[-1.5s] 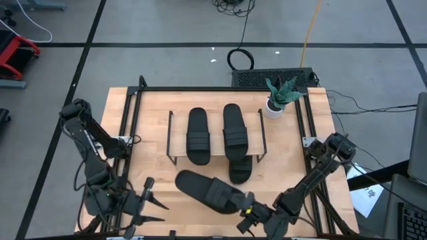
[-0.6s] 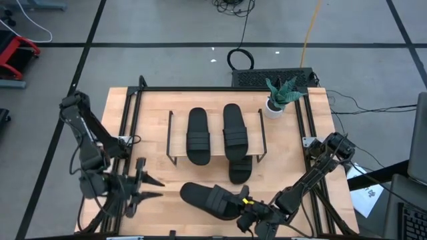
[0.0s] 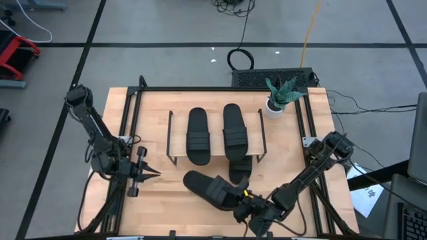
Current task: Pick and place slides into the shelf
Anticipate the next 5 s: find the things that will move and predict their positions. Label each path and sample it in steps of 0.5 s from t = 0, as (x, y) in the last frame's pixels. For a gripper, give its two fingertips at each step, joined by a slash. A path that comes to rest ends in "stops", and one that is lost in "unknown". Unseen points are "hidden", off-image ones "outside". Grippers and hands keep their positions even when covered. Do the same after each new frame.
black slide sandal: (212, 191) (209, 184) (205, 177) (204, 171) (204, 165) (204, 159) stops
black slide sandal: (235, 132) (235, 132) (235, 132) (235, 131) (234, 129) (234, 127) (234, 127) (234, 127) (234, 126) (233, 124) (232, 122)
robot's right gripper: (224, 188)/(224, 188) (220, 176)/(220, 176) (218, 174)/(218, 174) (216, 164)/(216, 164) (216, 162)/(216, 162) (214, 159)/(214, 159) (210, 169)/(211, 166) (211, 176)/(212, 170) (219, 171)/(219, 171) (220, 160)/(220, 160) (217, 166)/(217, 166)

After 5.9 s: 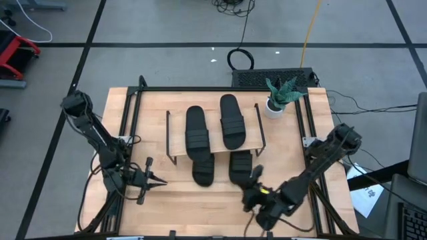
robot's left gripper: (167, 185)/(166, 186) (161, 186)/(160, 188) (151, 175)/(151, 176) (159, 163)/(160, 163) (164, 153)/(164, 153) (167, 140)/(167, 140) (156, 106)/(156, 106) (164, 129)/(164, 129) (168, 135)/(168, 135) (171, 139)/(171, 139) (172, 140)/(172, 140)
robot's right gripper: (233, 178)/(233, 178) (259, 171)/(259, 170) (268, 156)/(270, 152) (270, 142)/(270, 142) (273, 129)/(273, 129) (274, 128)/(274, 128) (274, 128)/(274, 128) (273, 130)/(273, 130) (273, 129)/(273, 129) (262, 136)/(262, 136) (261, 139)/(261, 139)

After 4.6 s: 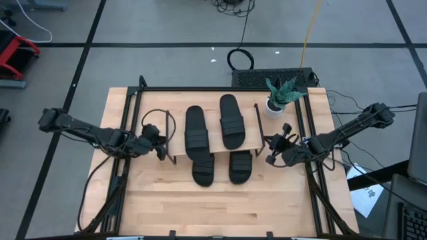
robot's left gripper: (171, 138)/(171, 138) (174, 141)/(174, 141) (174, 140)/(174, 140) (176, 143)/(176, 143) (176, 147)/(176, 147) (175, 144)/(175, 144) (172, 144)/(172, 144) (172, 145)/(172, 145) (175, 146)/(175, 146) (170, 145)/(170, 145) (162, 142)/(162, 142)
robot's right gripper: (261, 136)/(261, 136) (261, 138)/(261, 138) (261, 145)/(261, 145) (263, 145)/(263, 145) (263, 143)/(263, 143) (265, 141)/(265, 141) (268, 140)/(268, 140) (268, 138)/(268, 138) (268, 138)/(268, 138) (268, 137)/(268, 137) (272, 131)/(272, 131)

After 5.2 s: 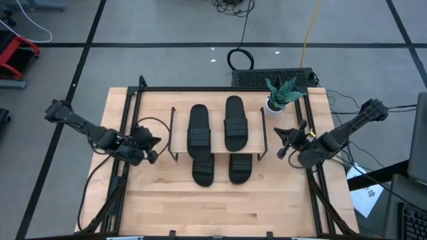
robot's left gripper: (161, 139)/(161, 139) (169, 156)/(169, 156) (179, 159)/(179, 159) (157, 134)/(157, 134) (156, 138)/(156, 138) (161, 142)/(161, 142) (166, 141)/(166, 141) (168, 137)/(168, 137) stops
robot's right gripper: (274, 128)/(274, 128) (275, 144)/(275, 144) (269, 152)/(269, 152) (291, 131)/(291, 131) (291, 134)/(291, 134) (282, 146)/(282, 146) (277, 139)/(277, 139) (276, 141)/(276, 141) (276, 138)/(276, 138) (269, 142)/(269, 142) (270, 148)/(270, 148)

